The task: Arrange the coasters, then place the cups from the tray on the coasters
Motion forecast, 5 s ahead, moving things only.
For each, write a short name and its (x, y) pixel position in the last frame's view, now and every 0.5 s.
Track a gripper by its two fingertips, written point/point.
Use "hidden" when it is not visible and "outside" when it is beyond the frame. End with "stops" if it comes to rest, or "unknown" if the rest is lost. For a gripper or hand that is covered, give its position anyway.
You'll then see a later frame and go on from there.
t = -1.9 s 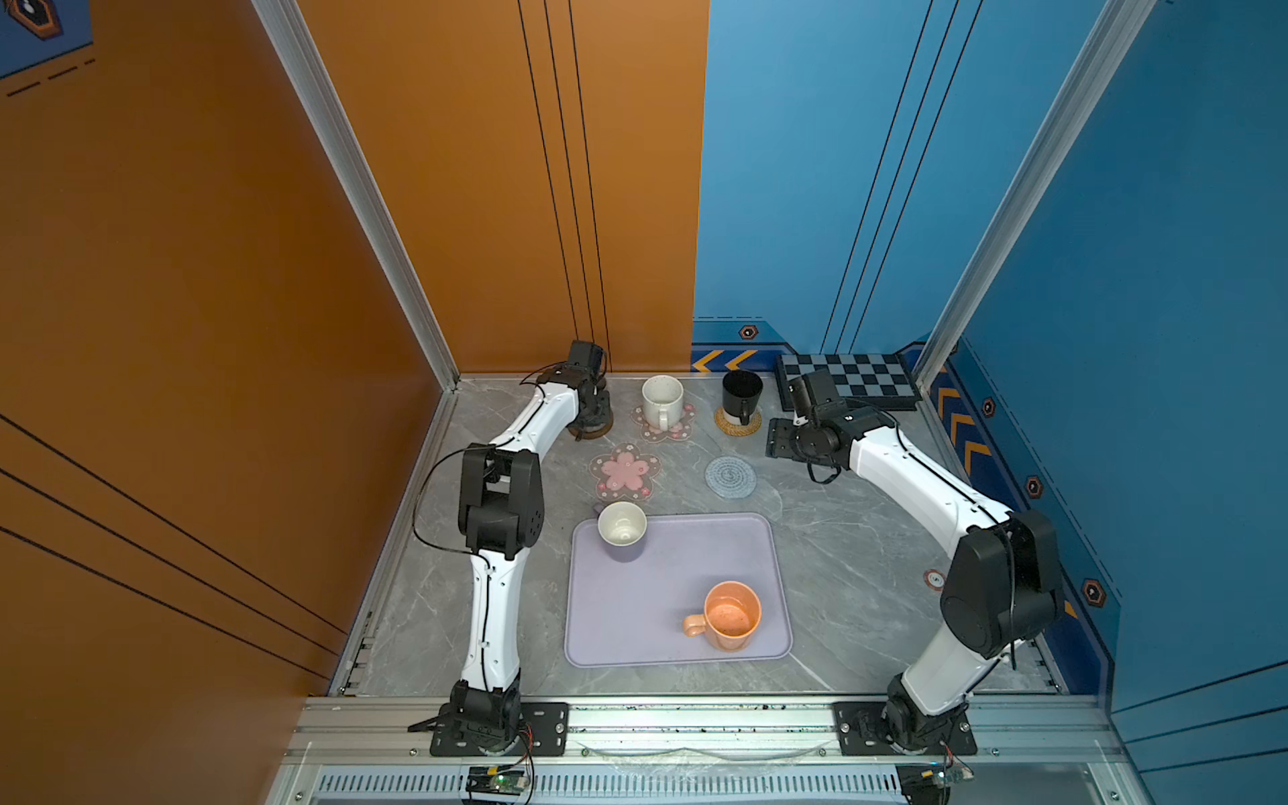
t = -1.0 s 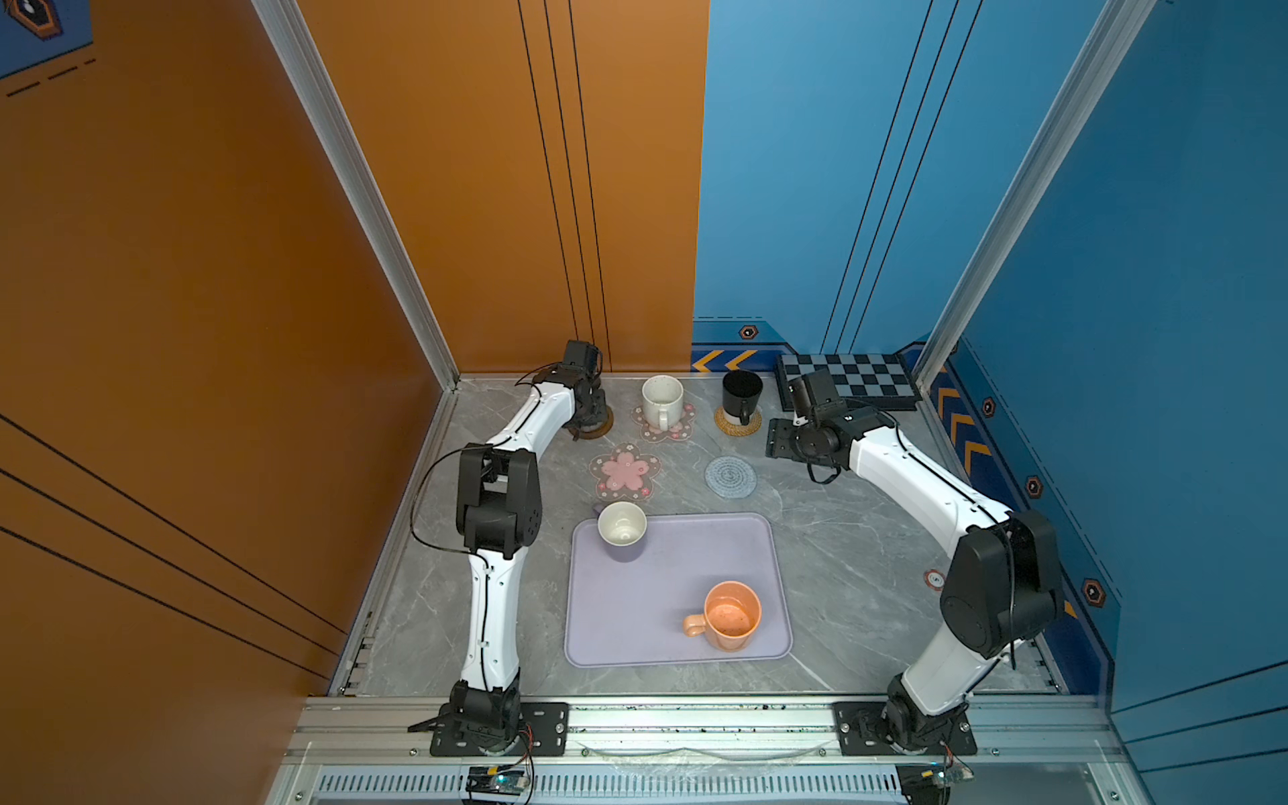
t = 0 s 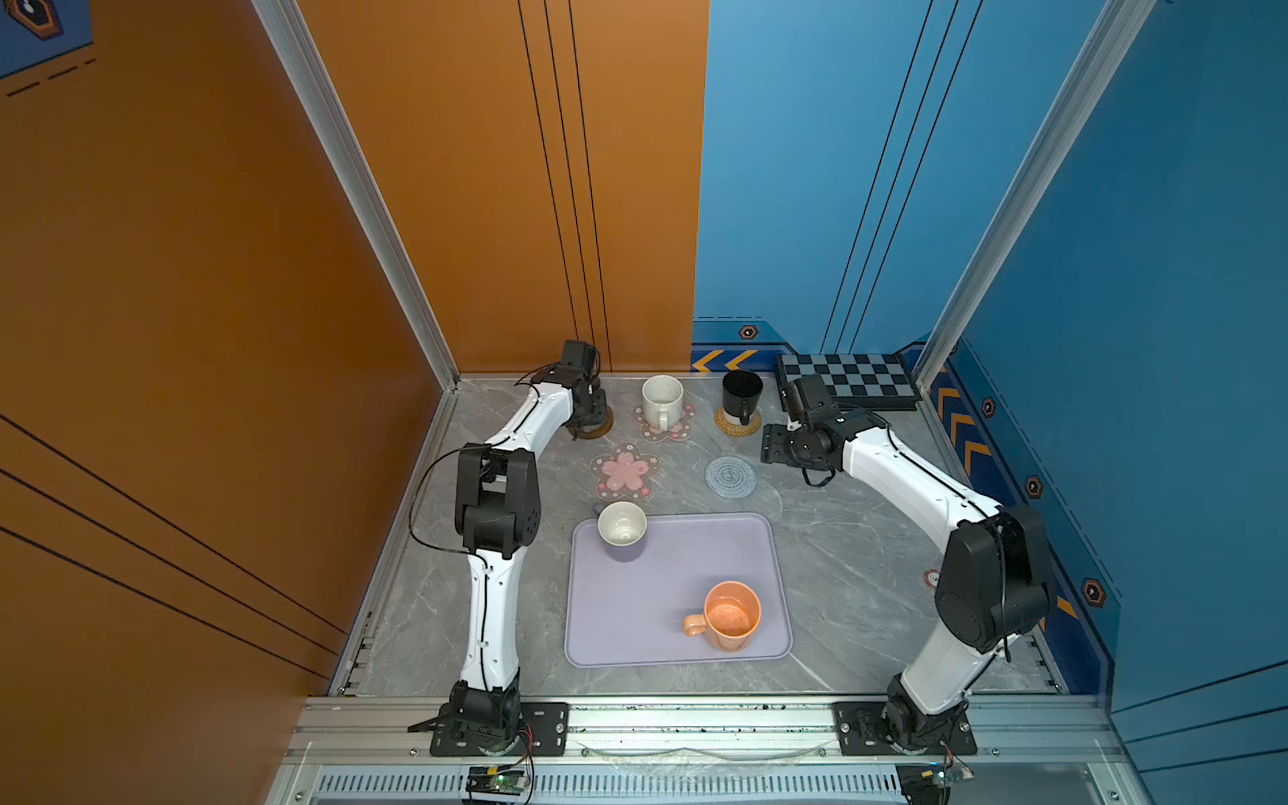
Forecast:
robot's left gripper: (583, 417)/(595, 415) (582, 421)/(594, 420) (573, 422)/(588, 422) (569, 483)/(585, 483) (573, 528)/(590, 528) (573, 534)/(589, 535) (568, 533)/(583, 533) (557, 535)/(570, 535) (555, 540)/(568, 539) stops
robot's right gripper: (764, 449)/(800, 454) (768, 451)/(803, 456) (771, 459)/(809, 463) (779, 531)/(819, 529) (796, 562)/(835, 564) (767, 574)/(808, 569) (712, 586)/(751, 565) (699, 627)/(713, 604) (695, 645)/(696, 643) (690, 642)/(690, 641) (688, 625)/(688, 624)

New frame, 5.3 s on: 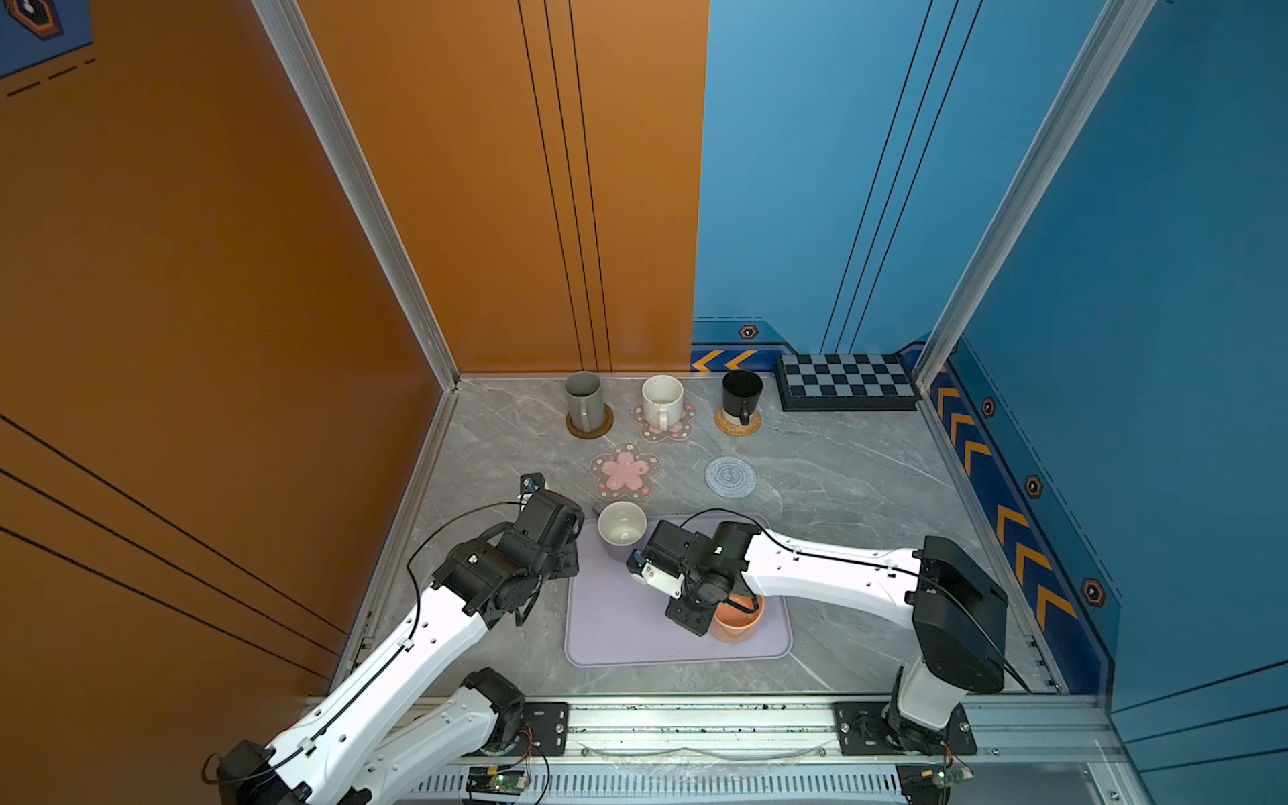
orange mug: (737, 612) (742, 603) (749, 595) (755, 590) (759, 596) (761, 603) (757, 608) (746, 612) (733, 612) (721, 612) (721, 612)
robot's right gripper: (685, 611)/(685, 610) (696, 581)/(696, 580) (710, 563)/(712, 561) (741, 549)/(743, 547) (764, 560)/(768, 558) (775, 579)/(780, 577) (775, 583)/(780, 582) (766, 598)/(770, 597) (742, 600)/(746, 598) (748, 571)/(768, 562) (777, 580)/(808, 568)

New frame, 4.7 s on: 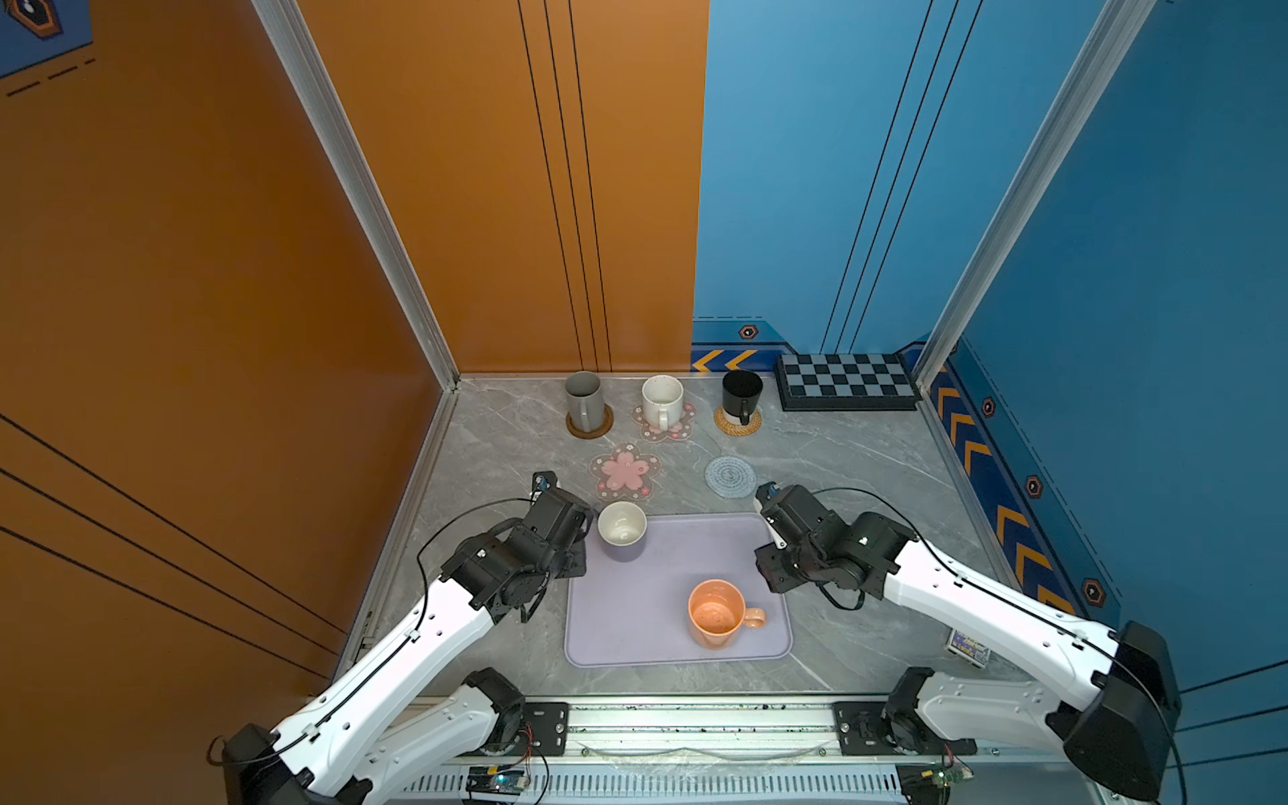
orange mug: (721, 612) (721, 612) (721, 612) (719, 613) (717, 613) (714, 614) (711, 609) (708, 601) (707, 596) (718, 575) (741, 538)
robot's right gripper: (759, 568)/(786, 556) (777, 600)/(807, 585) (767, 632)/(796, 610) (756, 639)/(784, 614) (742, 638)/(767, 612) (739, 642)/(760, 620) (738, 638)/(751, 625) (729, 633)/(735, 626) (727, 631)/(733, 625) (739, 601)/(746, 595) (766, 566)/(773, 561)

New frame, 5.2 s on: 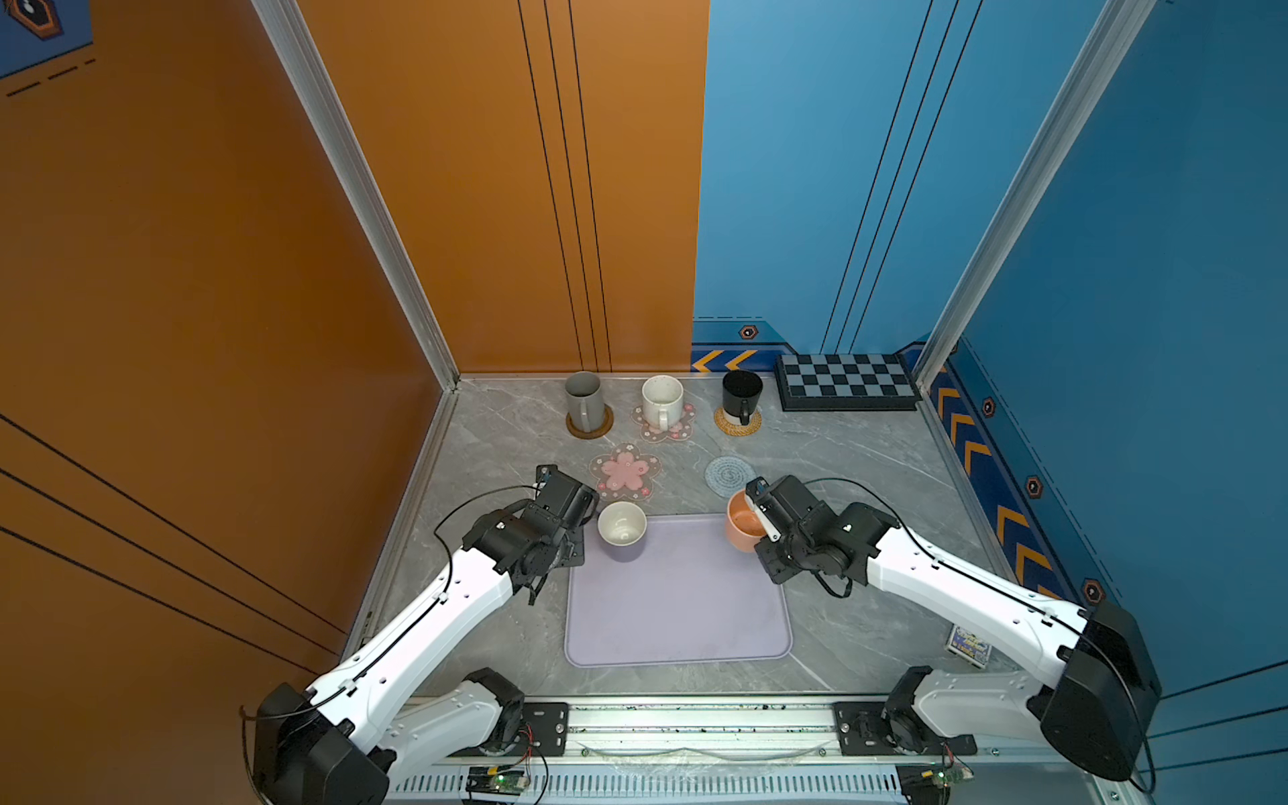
orange mug: (751, 523) (748, 499) (743, 480) (737, 466) stops
robot's right gripper: (767, 553)/(774, 549) (769, 535)/(777, 531) (753, 505)/(761, 502) (745, 494)/(753, 492) (741, 484)/(749, 483) stops

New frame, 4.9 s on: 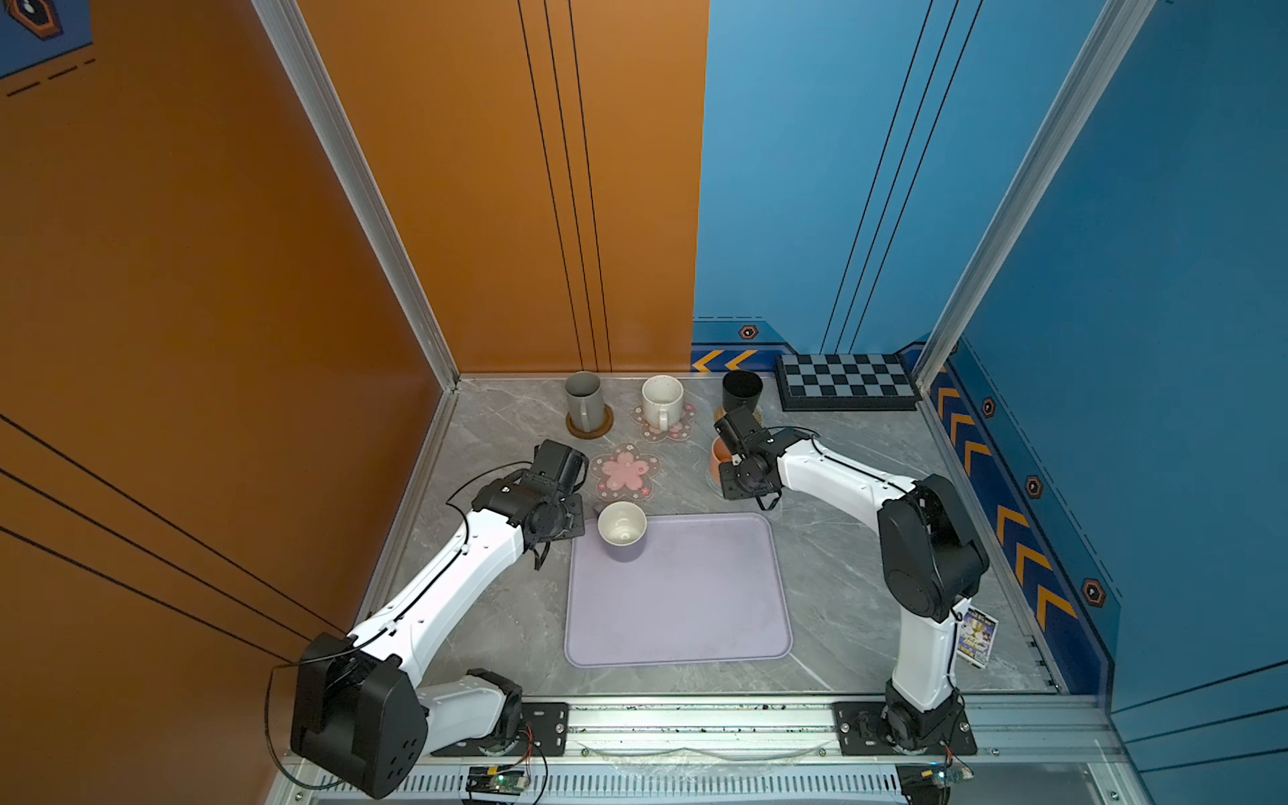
robot's left gripper: (553, 522)/(566, 520) (554, 522)/(566, 520) (555, 522)/(568, 520) (557, 522)/(570, 521) (564, 513)/(576, 511) (581, 499)/(592, 497) (595, 494)/(605, 492) (598, 503)/(608, 501) (590, 515)/(600, 513) (585, 535)/(596, 533) (589, 548)/(600, 546)
robot's right gripper: (736, 486)/(743, 485) (735, 486)/(744, 485) (731, 475)/(750, 474) (769, 477)/(796, 476) (819, 505)/(853, 508) (819, 522)/(853, 524) (818, 525)/(852, 526) (815, 527)/(849, 528) (805, 528)/(838, 529) (796, 527)/(828, 527) (788, 525)/(820, 524)

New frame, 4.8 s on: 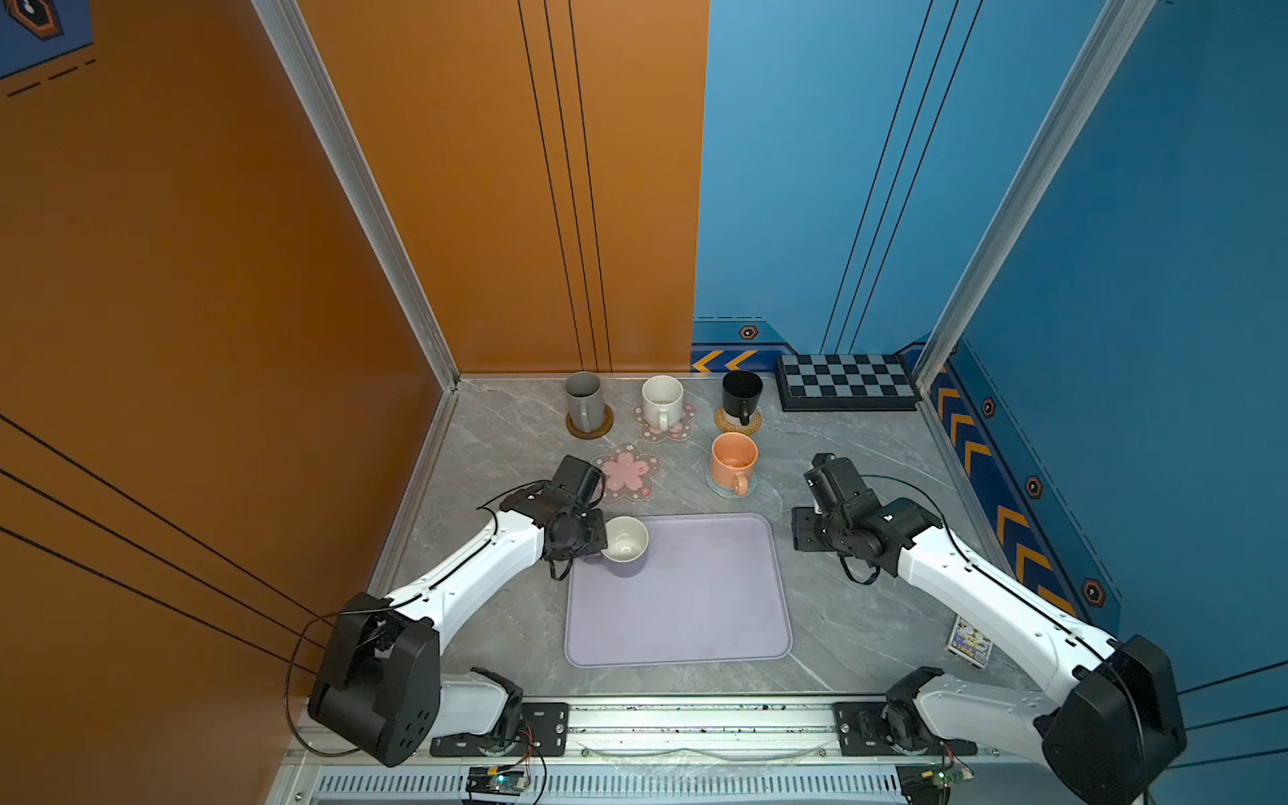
lavender mug with cream interior: (624, 545) (628, 549) (643, 553) (652, 553) (657, 551) (660, 549) (661, 549) (662, 549) hidden hidden hidden
robot's left gripper: (585, 544)/(596, 541) (592, 557)/(604, 555) (607, 568)/(619, 566) (621, 573)/(633, 572) (631, 573)/(644, 573) (631, 568)/(645, 568) (642, 577)/(656, 579) (645, 583)/(660, 586) stops

